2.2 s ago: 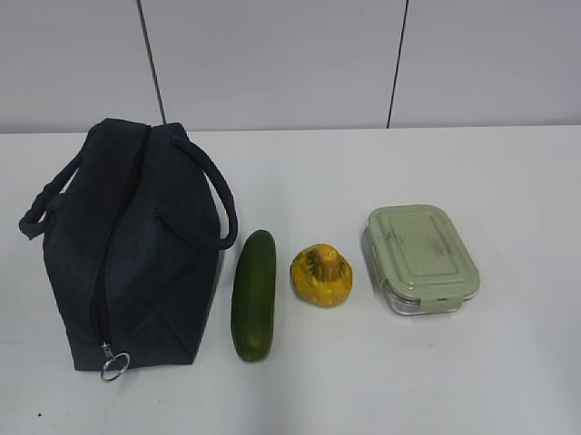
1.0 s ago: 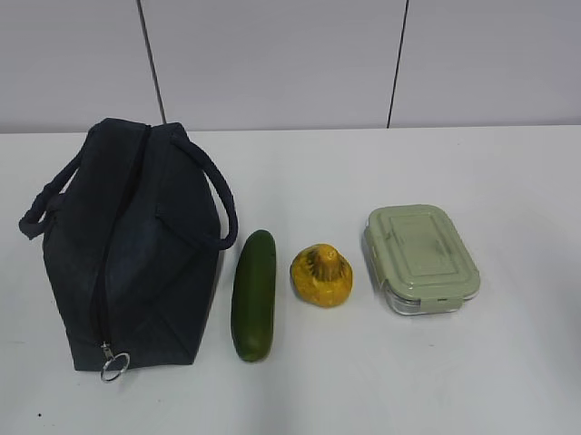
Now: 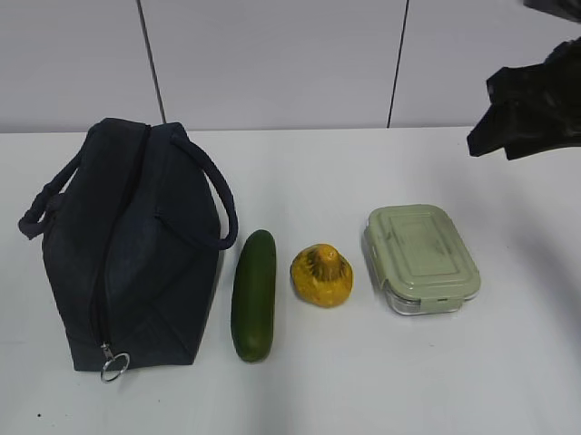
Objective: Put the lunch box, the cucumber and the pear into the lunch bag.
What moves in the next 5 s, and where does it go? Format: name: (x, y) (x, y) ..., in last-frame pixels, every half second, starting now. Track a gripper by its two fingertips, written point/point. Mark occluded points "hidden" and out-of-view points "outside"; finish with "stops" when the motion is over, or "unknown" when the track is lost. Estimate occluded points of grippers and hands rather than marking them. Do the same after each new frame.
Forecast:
green-lidded lunch box: (421, 258) (421, 258) (421, 258) (421, 258) (421, 258) (419, 259) (415, 261) (411, 262) stops
robot's right gripper: (471, 147)/(502, 151) (468, 160)/(484, 176) (488, 204)/(503, 214) (479, 239)/(495, 249) (458, 238)/(484, 257) (437, 240)/(461, 261) (423, 240)/(442, 254) stops

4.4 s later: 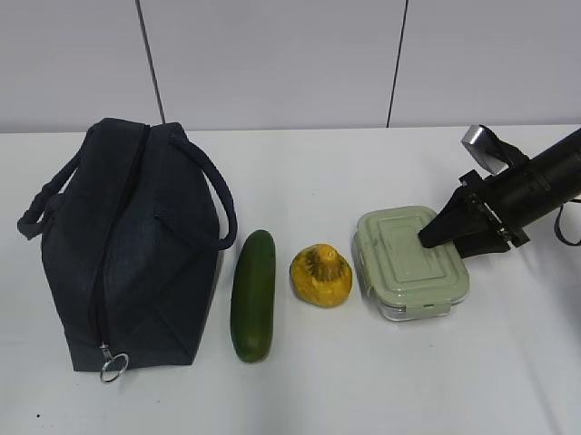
dark blue lunch bag: (133, 247) (133, 247) (133, 247) (133, 247) (133, 247) (135, 246) (145, 243) (156, 239) (164, 238) (171, 238) (173, 241)
green-lidded lunch box: (411, 262) (410, 260) (408, 257) (408, 251) (411, 231) (391, 206) (344, 164) (297, 123) (229, 102) (149, 92) (151, 128)
robot's left gripper: outside outside outside/(22, 223) (29, 239)/(66, 229) (58, 250)/(61, 249) (60, 249)/(61, 249) (70, 226)/(70, 226) (86, 212)/(86, 212) (135, 226)/(135, 226) (135, 216)/(135, 216) (134, 216)/(134, 216)
robot's right gripper: (426, 244)/(440, 256) (425, 243)/(439, 254) (422, 237)/(436, 249) (421, 229)/(435, 241) (424, 212)/(439, 224) (415, 187)/(429, 203) (410, 140)/(422, 159) (337, 107)/(348, 129) (247, 51)/(259, 81) (183, 57)/(197, 89) (191, 109)/(206, 134)

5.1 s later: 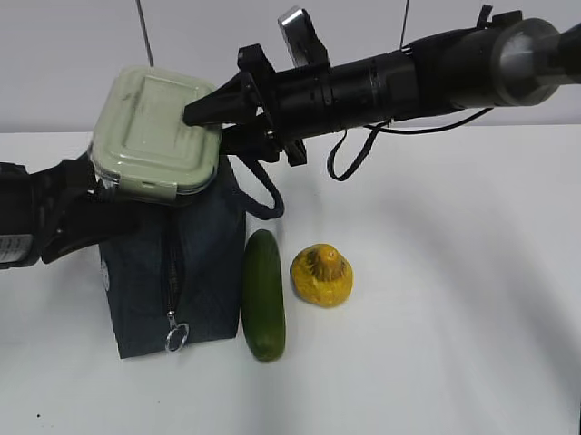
dark blue lunch bag: (173, 242) (184, 238) (188, 237) (187, 239) (184, 238) (182, 236) (180, 236) stops
green-lidded lunch box: (155, 135) (204, 185) (220, 217) (201, 231) (198, 235) (194, 239) (193, 240) stops
yellow pear: (321, 275) (324, 273) (326, 273) (326, 274) (326, 274) (326, 274) (326, 275) (326, 275) (324, 275) (336, 269) (357, 221)
robot's right gripper: (195, 115)/(212, 138) (234, 173)/(255, 182) (231, 192)/(253, 196) (180, 213)/(205, 213) (179, 210)/(212, 211) (248, 155)/(279, 141) (323, 207)/(349, 189) (328, 270)/(355, 253) (311, 272)/(337, 257) (321, 267)/(336, 258) (360, 225)/(373, 215)

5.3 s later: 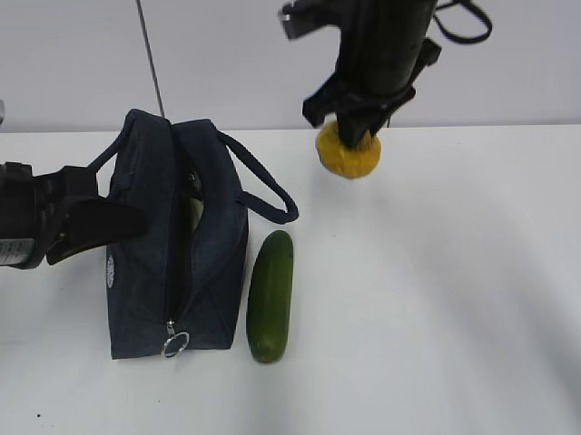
yellow pear: (349, 148) (218, 110) (186, 135) (205, 185) (204, 188) stops
robot's right gripper: (349, 142)/(365, 133) (233, 78)/(251, 76) (195, 151)/(210, 149) (174, 135)/(203, 135) (226, 112)/(255, 103) (303, 133)/(333, 122) (341, 142)/(372, 135) (389, 245)/(410, 243) (323, 264)/(342, 265) (282, 274)/(316, 280) (260, 262)/(302, 269)

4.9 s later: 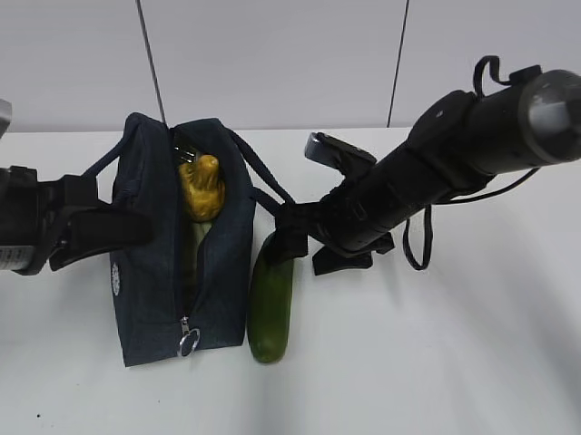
green cucumber: (271, 296) (271, 296) (293, 291) (353, 284) (403, 212) (289, 81) (197, 161) hidden hidden hidden hidden
yellow pear: (201, 188) (203, 188) (205, 189) (205, 189) (205, 189) (205, 189) hidden hidden hidden (212, 194) (212, 194)
robot's right gripper: (268, 257)/(310, 266) (253, 292)/(296, 290) (282, 301)/(313, 295) (322, 301)/(349, 289) (381, 217)/(410, 207) (268, 82)/(299, 91) (179, 154)/(207, 168) (150, 171)/(188, 185) (174, 185)/(213, 185) (183, 129)/(226, 127) (229, 149)/(273, 143)

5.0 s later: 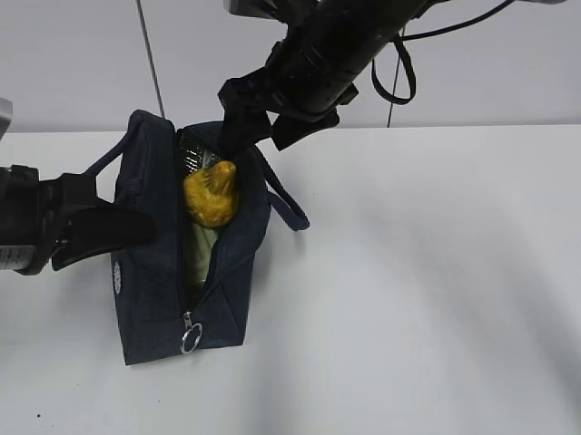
dark blue lunch bag: (188, 237) (193, 233) (198, 228) (209, 225) (247, 226) (284, 226) (307, 227) (308, 227) (314, 229) stops
green-lidded lunch box: (200, 250) (203, 248) (206, 245) (216, 243) (255, 244) (293, 244) (316, 245) hidden (320, 241) stops
yellow pear: (212, 194) (216, 195) (221, 195) (232, 195) (269, 193) (306, 191) (328, 190) (327, 190) (333, 192) stops
robot's left gripper: (150, 229)/(151, 228) (150, 229)/(151, 228) (147, 226)/(147, 226) (162, 195)/(163, 195) (252, 201)/(252, 201) (250, 214)/(251, 214) (249, 214)/(250, 213) (249, 214)/(253, 212) (244, 221)/(260, 213) (244, 224)/(263, 214) (246, 230)/(265, 221)
robot's right gripper: (229, 149)/(273, 143) (232, 187)/(269, 181) (252, 191)/(253, 191) (297, 172)/(297, 172) (388, 146)/(388, 146) (357, 177)/(358, 177) (335, 184)/(359, 174) (327, 189)/(367, 170) (336, 141)/(379, 123) (376, 59)/(427, 41) (478, 160)/(533, 134)

